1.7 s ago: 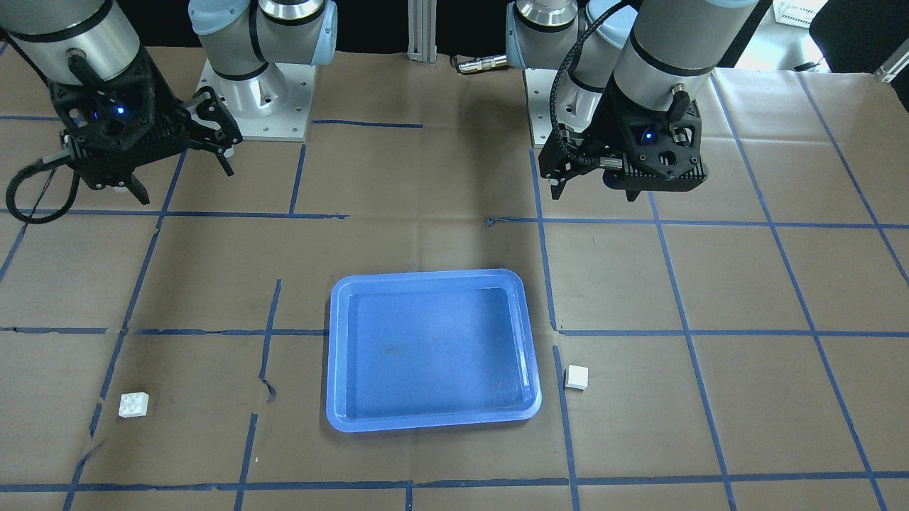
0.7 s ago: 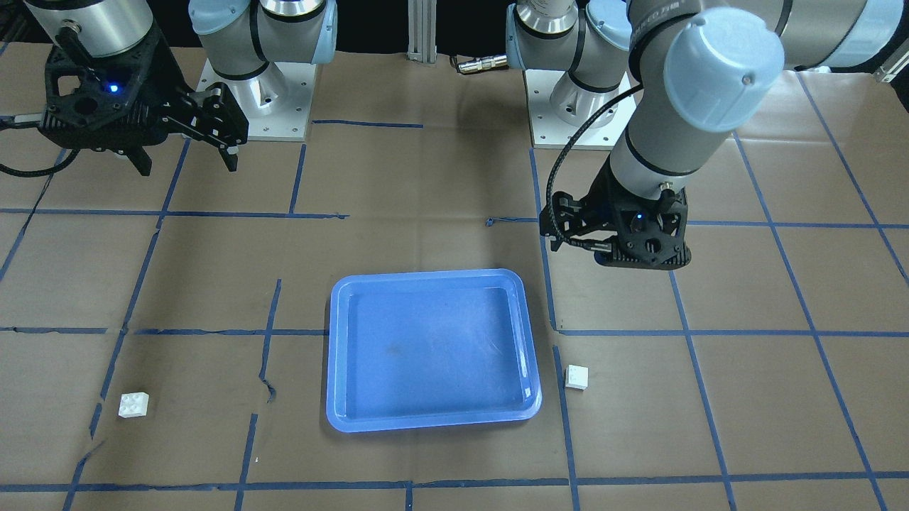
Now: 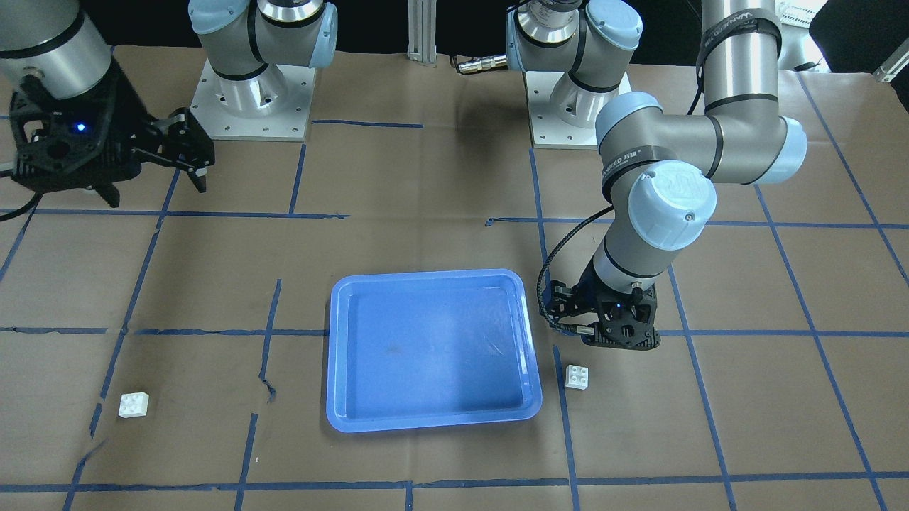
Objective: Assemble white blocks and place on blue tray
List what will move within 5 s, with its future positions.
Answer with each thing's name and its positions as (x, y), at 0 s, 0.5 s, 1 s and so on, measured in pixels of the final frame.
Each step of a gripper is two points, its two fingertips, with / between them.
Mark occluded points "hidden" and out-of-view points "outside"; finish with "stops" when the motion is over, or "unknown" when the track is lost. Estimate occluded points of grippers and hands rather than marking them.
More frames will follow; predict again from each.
white block: (577, 378) (577, 378) (577, 378) hidden hidden (568, 371) (502, 343) (471, 335) (449, 332) stops
robot's left gripper: (608, 338)/(554, 333) (601, 360)/(551, 354) (601, 370)/(551, 361) (597, 374)/(550, 366) (583, 375)/(563, 372) (588, 369)/(567, 364) (496, 337)/(481, 324) (462, 329)/(457, 312) (457, 339)/(454, 322) (452, 348)/(450, 330) (455, 356)/(448, 314)
robot's right gripper: (179, 195)/(100, 211) (71, 246)/outside (34, 309)/outside (59, 352)/(16, 418) (89, 369)/(62, 429) (121, 372)/(102, 428) (135, 370)/(120, 424) (140, 373)/(127, 419) (140, 382)/(131, 412) (138, 387)/(131, 410) (130, 389)/(123, 411)

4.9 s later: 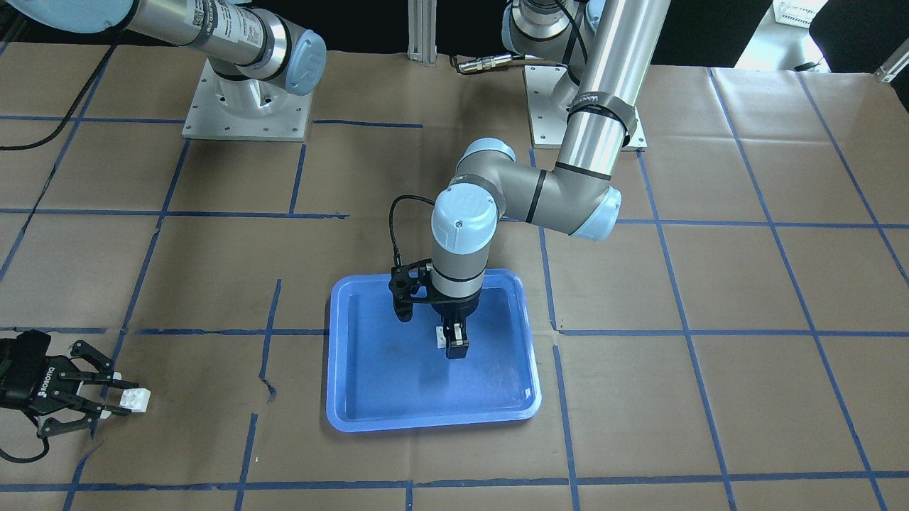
white block: (135, 400) (160, 382) (210, 365) (319, 351) (381, 343) (412, 341) (418, 341) (421, 341) stops
robot's left gripper: (454, 356)/(447, 316) (467, 337)/(457, 291) (509, 249)/(493, 199) (549, 192)/(510, 147) (608, 179)/(539, 160) (629, 173)/(559, 169) (633, 167)/(562, 163) (631, 154)/(560, 148) (655, 153)/(583, 147) (666, 158)/(595, 154) (662, 160)/(592, 157)
robot's right gripper: (133, 390)/(126, 411) (140, 374)/(132, 397) (229, 343)/(226, 366) (324, 333)/(324, 354) (387, 332)/(387, 352) (412, 332)/(410, 351) (417, 332)/(416, 350) stops

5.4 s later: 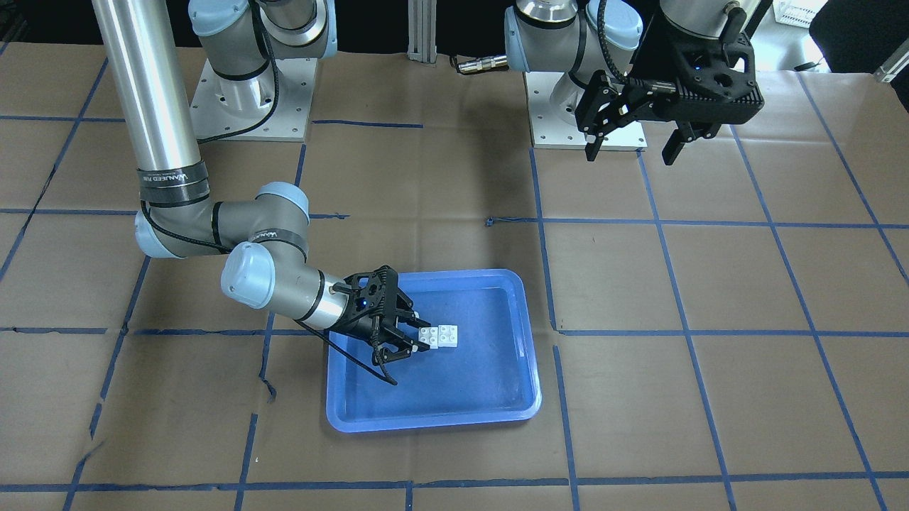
robot's right gripper: (427, 328)/(426, 347) (427, 328)/(426, 346) (427, 327)/(426, 345) (427, 326)/(426, 344) (427, 326)/(426, 344) (427, 322)/(425, 349) (423, 315)/(420, 357) (407, 317)/(388, 367) (368, 325)/(326, 369) (321, 298)/(262, 333) (276, 241)/(207, 259)

